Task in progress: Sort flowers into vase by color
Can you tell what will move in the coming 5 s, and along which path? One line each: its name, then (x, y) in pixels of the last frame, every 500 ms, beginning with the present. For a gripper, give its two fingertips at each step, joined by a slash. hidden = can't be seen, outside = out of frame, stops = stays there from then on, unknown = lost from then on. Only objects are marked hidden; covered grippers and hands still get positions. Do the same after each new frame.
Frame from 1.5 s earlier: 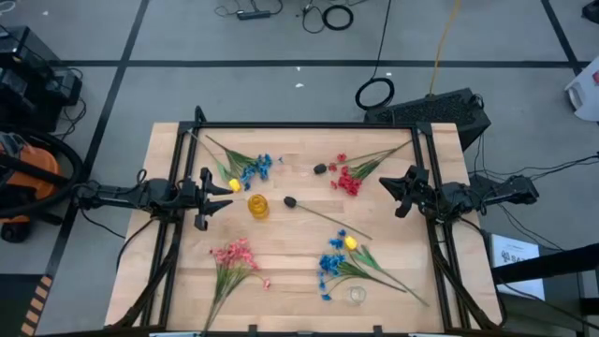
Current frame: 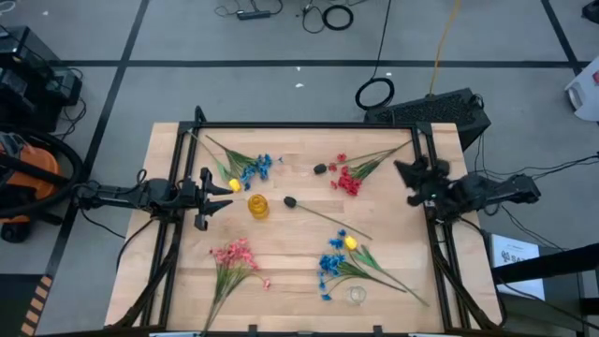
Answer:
black tulip: (323, 216) (323, 216) (323, 216) (323, 216) (323, 215) (310, 198) (277, 164) (254, 156) (250, 162) (249, 165) (249, 176)
robot's right gripper: (395, 161)/(395, 161) (357, 157)/(357, 157) (312, 203)/(313, 203) (310, 211)/(313, 204) (312, 215)/(314, 208) (308, 201)/(309, 201) (271, 142)/(271, 142) (248, 154)/(248, 154) (246, 157)/(246, 157) (245, 159)/(245, 159) (242, 177)/(242, 177)

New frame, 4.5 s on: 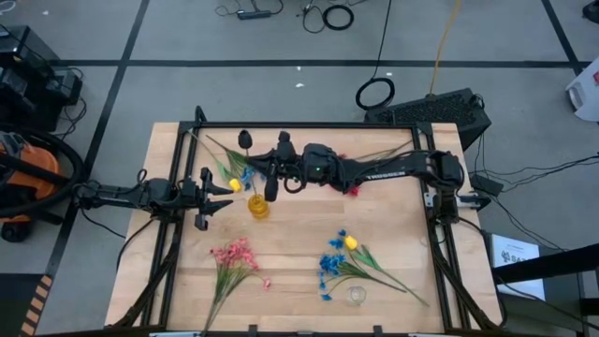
black tulip: (249, 165) (249, 176) (249, 182) (248, 177) stops
robot's left gripper: (233, 193)/(232, 202) (233, 193)/(232, 202) (233, 193)/(232, 202) (233, 193)/(232, 202) (232, 194)/(231, 202) (233, 184)/(234, 191) (230, 198)/(233, 201) (231, 230)/(234, 232) (228, 240)/(231, 241) stops
robot's right gripper: (245, 159)/(245, 159) (242, 177)/(242, 177) (250, 188)/(252, 182) (288, 194)/(292, 186) (329, 210)/(332, 205) (361, 215)/(363, 213) (362, 204)/(364, 202) (368, 205)/(369, 203) (376, 212)/(377, 210) (379, 215)/(380, 215) (383, 230)/(383, 230)

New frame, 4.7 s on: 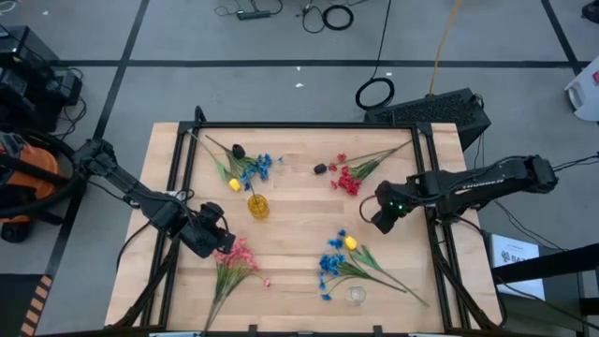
yellow tulip: (381, 268) (381, 268) (381, 268) (381, 268) (381, 268) (380, 268) (381, 254) (373, 232) (366, 240) (359, 256) (355, 274)
robot's right gripper: (382, 217)/(382, 217) (383, 240)/(383, 240) (382, 254)/(385, 250) (383, 268)/(387, 261) (386, 281)/(390, 273) (386, 278)/(389, 271) (392, 264)/(392, 264) (371, 238)/(371, 238) (363, 250)/(363, 250) (356, 268)/(356, 268) (351, 282)/(351, 280)

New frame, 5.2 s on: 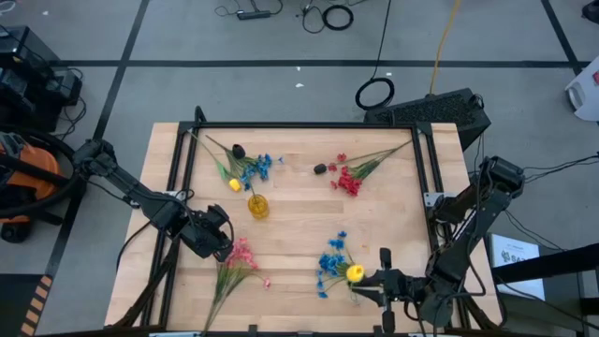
yellow tulip: (355, 282) (342, 297) stops
pink flower bunch: (230, 276) (230, 276) (230, 276) (230, 276) (230, 276) (230, 276) (230, 276) (230, 276) (230, 276) (250, 260) (274, 239)
robot's left gripper: (228, 239)/(231, 242) (228, 239)/(230, 242) (227, 240)/(230, 242) (227, 237)/(232, 241) (229, 234)/(235, 240) (239, 251)/(246, 258) (226, 283)/(235, 289) (209, 311)/(219, 315) (207, 311)/(217, 316) (218, 312)/(219, 312) (256, 269)/(256, 269)
robot's right gripper: (351, 289)/(351, 286) (365, 283)/(365, 279) (387, 249)/(387, 249) (389, 239)/(389, 239) (389, 238)/(389, 238) (386, 240)/(386, 240) (386, 240)/(387, 239) (386, 240)/(386, 239) (379, 241)/(379, 240) stops

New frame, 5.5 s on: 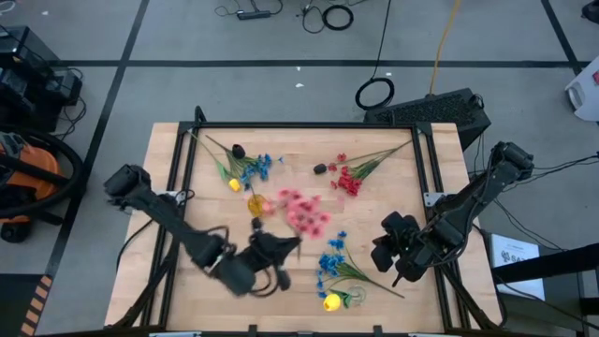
pink flower bunch: (299, 219) (333, 213) (334, 231) (343, 245) (359, 254) (357, 260) (355, 265) (354, 269) stops
robot's left gripper: (302, 238)/(302, 238) (343, 237)/(343, 237) (351, 259)/(351, 259) (350, 271)/(350, 272) (360, 276)/(360, 276) (362, 282)/(362, 282) (362, 279)/(360, 286) (356, 282)/(353, 291) (342, 271)/(339, 281) (314, 251)/(312, 260) (305, 257)/(304, 266)
robot's right gripper: (374, 241)/(374, 241) (382, 252)/(382, 251) (391, 256)/(391, 256) (389, 254)/(389, 254) (389, 254)/(389, 253) (389, 254)/(389, 253) (388, 254)/(389, 254) (388, 254)/(389, 254) (386, 251)/(387, 251) (385, 250)/(385, 250) (381, 267)/(381, 267)

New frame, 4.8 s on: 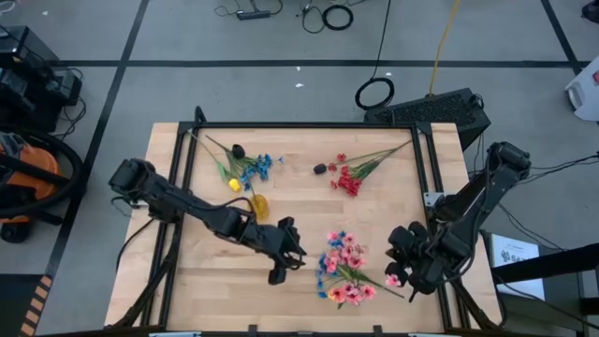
blue flower bunch: (347, 270) (347, 270) (347, 270) (347, 270) (345, 262) (340, 225) (334, 188) (304, 157) (272, 146) (249, 163) (239, 173)
robot's left gripper: (307, 254)/(306, 263) (304, 259)/(304, 268) (302, 262)/(303, 271) (301, 262)/(302, 271) (300, 261)/(302, 270) (281, 261)/(284, 269) (258, 237)/(260, 242) (251, 237)/(251, 239) (251, 242)/(251, 244) stops
robot's right gripper: (388, 254)/(388, 254) (377, 272)/(377, 271) (376, 282)/(376, 280) (373, 282)/(374, 279) (376, 277)/(377, 274) (378, 243)/(378, 243) (360, 207)/(360, 207) (319, 174)/(319, 174) (273, 174)/(273, 174) (263, 182)/(263, 182) (246, 190)/(246, 190)

